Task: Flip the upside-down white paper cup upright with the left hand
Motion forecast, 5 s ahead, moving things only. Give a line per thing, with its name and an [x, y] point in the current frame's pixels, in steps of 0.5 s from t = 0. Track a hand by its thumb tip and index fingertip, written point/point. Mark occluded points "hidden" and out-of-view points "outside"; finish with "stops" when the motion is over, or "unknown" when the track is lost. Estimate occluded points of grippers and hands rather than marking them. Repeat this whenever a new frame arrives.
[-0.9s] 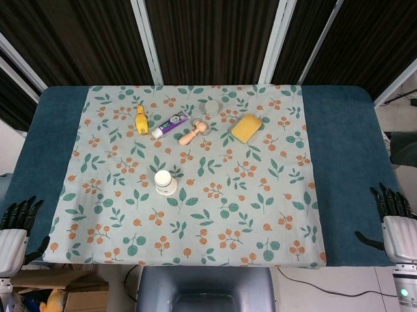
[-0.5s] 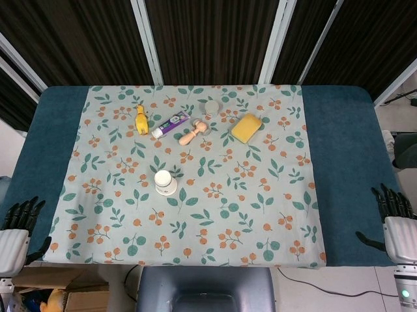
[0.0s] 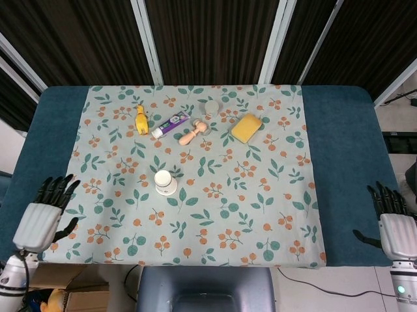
left robot hand: [76, 218]/[79, 181] [136, 194]/[153, 161] [159, 191]/[178, 169] [162, 188]/[177, 171] [163, 190]/[176, 172] [164, 186]/[171, 169] [166, 187]/[169, 170] [165, 192]/[167, 169] [168, 193]/[174, 162] [173, 191]/[186, 165] [175, 188]/[190, 168]
right robot hand: [354, 231]/[367, 186] [358, 232]/[372, 188] [360, 233]/[374, 189] [361, 233]/[376, 189] [362, 232]/[377, 189] [360, 232]/[374, 189] [359, 232]/[373, 189] [359, 232]/[373, 189] [358, 232]/[371, 189] [359, 232]/[372, 189] [361, 232]/[375, 189]

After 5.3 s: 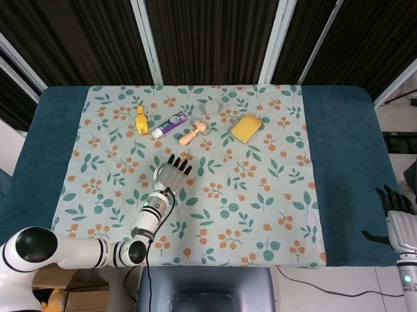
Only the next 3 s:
white paper cup: [169, 177] [169, 177] [174, 175] [178, 171] [168, 174] [165, 176] [161, 177]
left robot hand: [174, 187]/[191, 167] [175, 185]/[189, 168] [180, 183]/[189, 168] [179, 179]/[184, 164] [168, 182]/[171, 163] [158, 190]/[162, 163] [137, 198]/[142, 165]
right robot hand: [362, 231]/[376, 189] [363, 232]/[377, 189] [364, 232]/[377, 189] [363, 232]/[377, 189] [363, 233]/[377, 189] [366, 233]/[380, 189] [367, 230]/[384, 186]

